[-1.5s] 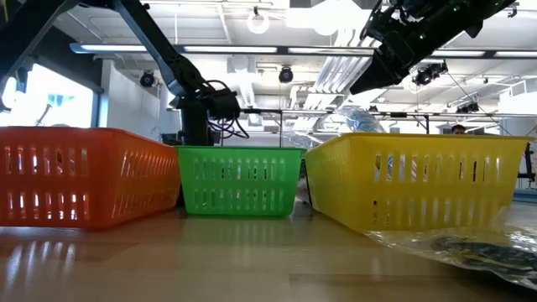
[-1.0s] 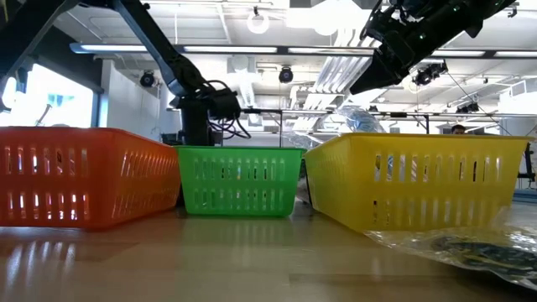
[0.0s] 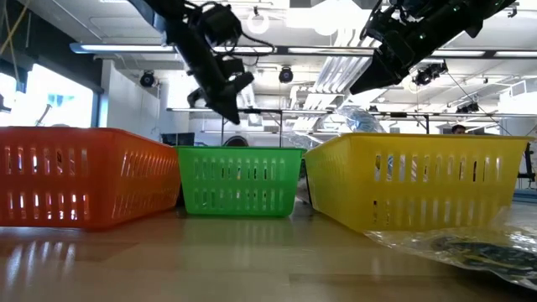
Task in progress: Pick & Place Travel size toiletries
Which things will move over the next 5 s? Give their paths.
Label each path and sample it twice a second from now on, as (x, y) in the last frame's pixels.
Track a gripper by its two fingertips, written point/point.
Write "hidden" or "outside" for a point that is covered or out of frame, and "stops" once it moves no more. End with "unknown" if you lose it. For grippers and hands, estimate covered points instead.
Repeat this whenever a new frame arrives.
black round case in clear bag: (236, 154) (244, 141) (251, 128) (259, 116) (265, 107) (270, 100) (271, 98) stops
robot's left gripper: (237, 122)/(237, 122) (247, 114)/(247, 114) (259, 94)/(259, 94) (262, 77)/(262, 77) (272, 56)/(272, 56) (272, 57)/(272, 57) (272, 57)/(272, 57) (272, 57)/(272, 57) (272, 57)/(272, 57) (269, 56)/(269, 56) (254, 49)/(254, 49)
robot's right gripper: (351, 91)/(352, 93) (343, 83)/(342, 85) (324, 100)/(324, 101) (321, 96)/(321, 97) (321, 95)/(320, 96) (320, 97)/(316, 104) (287, 99)/(283, 109) (280, 95)/(278, 101) stops

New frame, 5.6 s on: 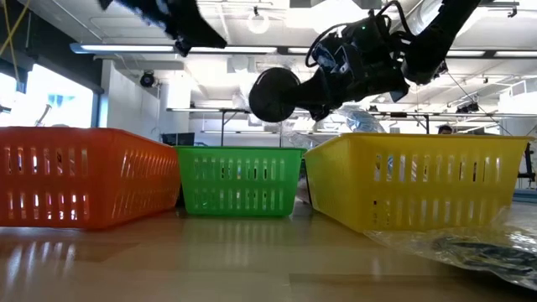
black round case in clear bag: (274, 95) (273, 80) (265, 78) (257, 77) (248, 112) (240, 157) (237, 174) stops
robot's left gripper: (225, 46)/(225, 46) (187, 46)/(187, 46) (181, 58)/(181, 58) (181, 58)/(181, 58) (180, 59)/(180, 59) (178, 64)/(178, 64) (178, 65)/(178, 65) (176, 69)/(176, 69) stops
robot's right gripper: (282, 96)/(282, 98) (281, 80)/(281, 82) (279, 58)/(279, 60) (270, 70)/(269, 73) (267, 85)/(265, 88) (267, 93)/(261, 110) (269, 69)/(263, 83) (295, 70)/(294, 73) (322, 64)/(322, 64) (329, 92)/(329, 92) (330, 108)/(330, 108)

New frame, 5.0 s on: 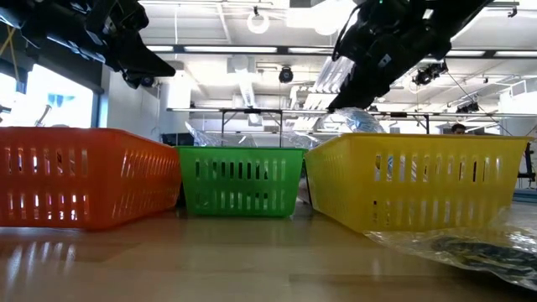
robot's right gripper: (330, 108)/(330, 108) (323, 100)/(323, 101) (323, 105)/(323, 105) (314, 94)/(314, 94) (307, 84)/(307, 84) (292, 86)/(292, 86) (296, 129)/(296, 129) (296, 143)/(306, 143) (299, 149)/(312, 151) (300, 184)/(312, 183) (306, 189)/(317, 187)

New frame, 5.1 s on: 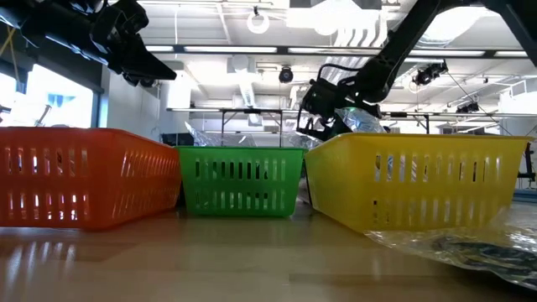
red toothbrush in clear bag: hidden hidden hidden hidden (296, 130) (300, 106) (303, 83) (311, 56) (334, 14) (351, 53) (373, 88)
robot's right gripper: (305, 191)/(316, 190) (306, 191)/(315, 190) (309, 191)/(312, 190) (312, 173)/(315, 173) (314, 123)/(317, 124) (324, 86)/(326, 88) (331, 81)/(333, 84) (335, 58)/(338, 62) (381, 9)/(382, 19) (399, 44)/(403, 57) (422, 81)/(426, 94)

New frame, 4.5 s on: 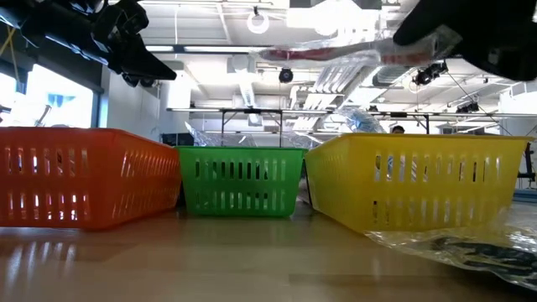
red toothbrush in clear bag: (351, 53) (373, 88) (375, 115) (372, 138) (369, 144) stops
robot's left gripper: (176, 76)/(176, 76) (176, 76)/(176, 76) (176, 76)/(176, 76) (176, 76)/(176, 76) (175, 77)/(175, 77) (175, 75)/(175, 75) (175, 75)/(175, 75) (173, 78)/(173, 78) (173, 82)/(173, 82) (172, 88)/(172, 88) (172, 88)/(172, 88)
robot's right gripper: (399, 44)/(403, 57) (422, 81)/(426, 94) (427, 109)/(431, 119) (417, 109)/(425, 128) (427, 106)/(428, 111) (409, 64)/(409, 64) (376, 85)/(376, 85) (361, 40)/(361, 40) (350, 70)/(350, 70) (346, 82)/(346, 82) (354, 91)/(354, 91)

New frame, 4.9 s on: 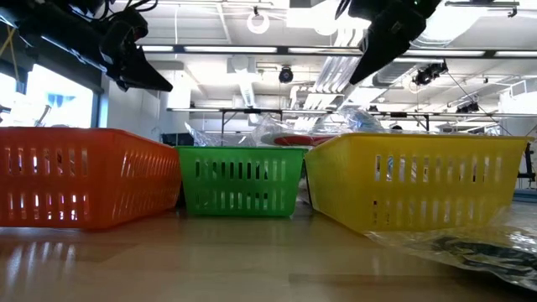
robot's left gripper: (172, 88)/(172, 88) (173, 86)/(173, 86) (174, 85)/(174, 85) (194, 92)/(194, 92) (206, 91)/(206, 91) (214, 90)/(214, 90) (240, 126)/(240, 125) (243, 141)/(232, 126) (252, 130)/(245, 114) (261, 145)/(253, 129) (270, 136)/(264, 123)
robot's right gripper: (353, 83)/(353, 83) (370, 114)/(370, 114) (394, 90)/(394, 90) (392, 86)/(392, 86) (391, 88)/(391, 88) (390, 92)/(390, 92) (388, 97)/(388, 97) stops

